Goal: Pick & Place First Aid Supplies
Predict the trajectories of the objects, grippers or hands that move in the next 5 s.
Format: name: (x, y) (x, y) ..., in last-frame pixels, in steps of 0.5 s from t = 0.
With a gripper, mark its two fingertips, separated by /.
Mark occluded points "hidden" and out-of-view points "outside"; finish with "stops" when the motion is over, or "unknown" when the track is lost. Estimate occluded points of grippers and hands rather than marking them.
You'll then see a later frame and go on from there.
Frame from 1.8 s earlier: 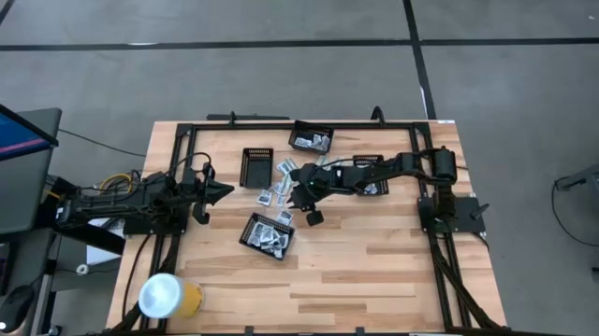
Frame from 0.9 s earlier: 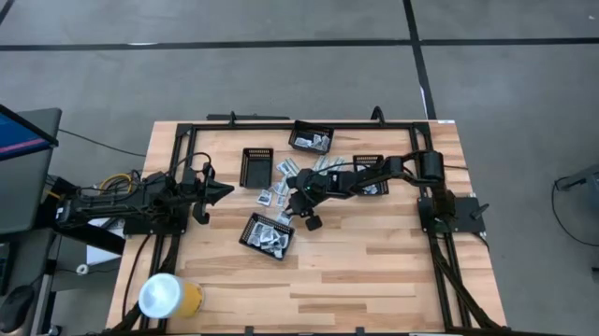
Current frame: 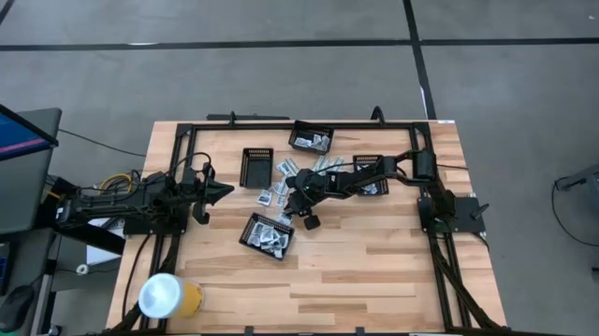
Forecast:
white square wipe packet: (285, 217) (285, 215) (286, 207) (281, 199) (279, 209) (283, 228) (283, 236) (280, 236) stops
robot's right gripper: (285, 215)/(284, 211) (285, 209)/(285, 207) (284, 201)/(284, 201) (279, 187)/(279, 187) (277, 205)/(277, 205) (282, 224)/(282, 224) (282, 233)/(282, 233) (281, 232)/(281, 232) (280, 228)/(278, 224) (293, 192)/(292, 188) (321, 180)/(321, 178)

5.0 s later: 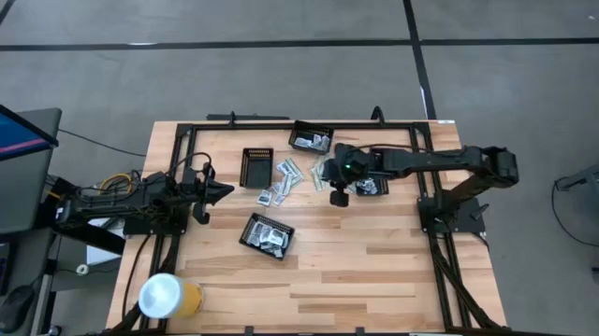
robot's left gripper: (234, 188)/(234, 188) (235, 188)/(235, 188) (222, 176)/(222, 176) (252, 172)/(252, 172) (276, 174)/(276, 176) (276, 175)/(276, 180) (280, 178)/(279, 183) (284, 181)/(282, 186) (275, 193)/(273, 197) stops
robot's right gripper: (321, 180)/(321, 178) (326, 184)/(327, 184) (342, 182)/(342, 181) (354, 177)/(354, 176) (355, 178)/(355, 177) (358, 181)/(358, 180) (358, 181)/(359, 181) (360, 183)/(360, 182) (360, 193)/(360, 193) (373, 197)/(373, 197) (375, 200)/(375, 200)

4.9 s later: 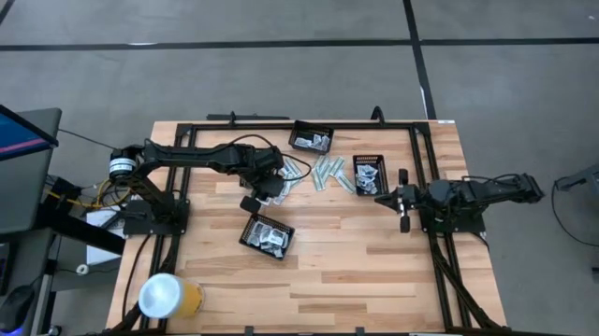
robot's left gripper: (275, 193)/(273, 197) (278, 192)/(275, 196) (290, 190)/(288, 195) (267, 203)/(263, 206) (264, 201)/(259, 202) (266, 201)/(261, 203) (263, 202)/(258, 203) (263, 199)/(259, 200) (268, 200)/(258, 201) (269, 203)/(260, 204) (270, 204)/(261, 205)

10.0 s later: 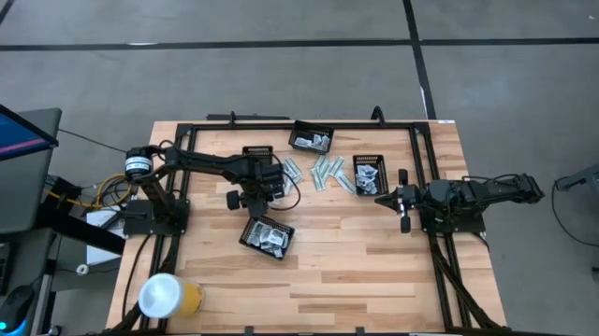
robot's left gripper: (266, 205)/(256, 207) (262, 204)/(252, 206) (264, 204)/(254, 205) (266, 203)/(253, 205) (264, 203)/(253, 203) (263, 202)/(251, 203) (256, 205)/(255, 205) (259, 205)/(259, 205) (260, 200)/(259, 200) (251, 202)/(251, 202) (252, 199)/(252, 199)

